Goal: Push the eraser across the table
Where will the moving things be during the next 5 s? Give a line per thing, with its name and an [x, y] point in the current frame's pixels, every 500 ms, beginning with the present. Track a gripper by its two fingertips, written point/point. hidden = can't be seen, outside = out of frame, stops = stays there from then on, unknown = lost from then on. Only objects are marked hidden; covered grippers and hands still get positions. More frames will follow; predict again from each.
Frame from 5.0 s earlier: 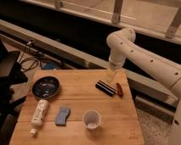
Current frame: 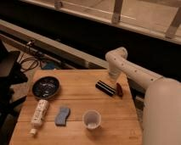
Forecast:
robot's right gripper: [112, 84]/[113, 83] [111, 85]/[112, 84] [110, 86]/[111, 85] [108, 86]/[109, 85] [107, 86]/[108, 85] [107, 86]/[108, 85] [107, 85]/[108, 83] [111, 83]/[112, 82] [110, 87]/[112, 86] [109, 87]/[110, 86] [108, 87]/[108, 86]

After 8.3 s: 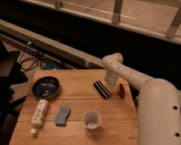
black and white striped eraser: [102, 90] [102, 90] [101, 90] [101, 90] [100, 90] [98, 90] [96, 90] [93, 90] [88, 89] [84, 88] [80, 86]
robot's right gripper: [109, 92]/[110, 92] [107, 91]/[108, 91] [106, 91]/[106, 90] [108, 87]/[109, 87] [108, 90]/[109, 90] [104, 93]/[105, 92] [102, 93]/[103, 93] [101, 93]/[102, 92] [90, 91]/[91, 90] [88, 90]/[88, 90] [83, 90]/[84, 89]

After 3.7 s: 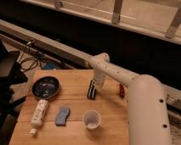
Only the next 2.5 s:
black and white striped eraser: [92, 89] [85, 88] [84, 88] [78, 85] [76, 83] [76, 83]
robot's right gripper: [98, 92]/[99, 91] [88, 91]/[88, 90] [88, 90]/[89, 89] [78, 90]/[79, 89] [76, 89]/[77, 88] [76, 88]/[77, 87]

